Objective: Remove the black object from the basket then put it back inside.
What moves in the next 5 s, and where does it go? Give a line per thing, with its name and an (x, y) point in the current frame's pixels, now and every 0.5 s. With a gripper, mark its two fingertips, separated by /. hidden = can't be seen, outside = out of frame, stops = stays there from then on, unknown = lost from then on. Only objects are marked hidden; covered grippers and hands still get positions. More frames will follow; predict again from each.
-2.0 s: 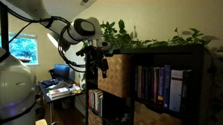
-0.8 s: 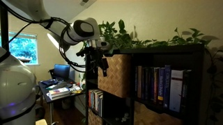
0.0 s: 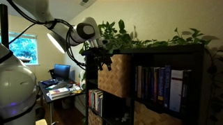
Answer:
black cloth: (116, 52) (116, 52) (116, 52) (116, 52) (116, 52) (116, 52) (115, 51) (116, 49) (120, 45) (126, 42) (133, 42)
gripper: (110, 70)/(102, 70) (112, 62)/(104, 63) (113, 53)/(105, 55) (116, 53)/(108, 56) (118, 56)/(110, 58) (117, 57)/(112, 58) (114, 56)/(113, 56) (115, 49)/(115, 49) (122, 40)/(121, 41) (126, 35)/(126, 36) (133, 37)/(132, 38)

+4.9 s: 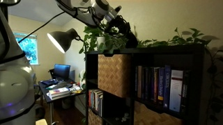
black cloth: (131, 42) (136, 44) stops
gripper: (131, 35)/(131, 36) (136, 43)/(135, 44) (137, 45)/(134, 46) (134, 43)/(128, 44) (127, 40)/(120, 44) (127, 38)/(120, 42) (132, 39)/(124, 43) (136, 41)/(127, 45) (138, 44)/(128, 47) (137, 45)/(131, 47) (134, 46)/(133, 46)

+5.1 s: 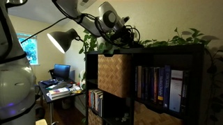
black cloth: (136, 44) (130, 45) (124, 46) (118, 48) (114, 51) stops
gripper: (133, 45)/(132, 45) (127, 44)/(126, 44) (119, 45)/(118, 45) (116, 46)/(115, 46) (115, 50)/(114, 50) (114, 51)/(113, 52) (116, 53)/(111, 55) (117, 51)/(108, 54) (116, 50)/(107, 53) (118, 47)/(109, 51) (122, 43)/(112, 48)

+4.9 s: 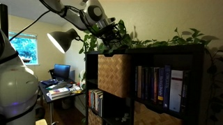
gripper: (121, 44)/(112, 49) (124, 43)/(115, 47) (128, 46)/(119, 50) (125, 48)/(120, 50) (123, 48)/(123, 48) (121, 49)/(121, 50) (118, 58)/(117, 58) (117, 58)/(115, 58) (117, 53)/(110, 55) (114, 48)/(105, 51) (110, 52)/(102, 54)

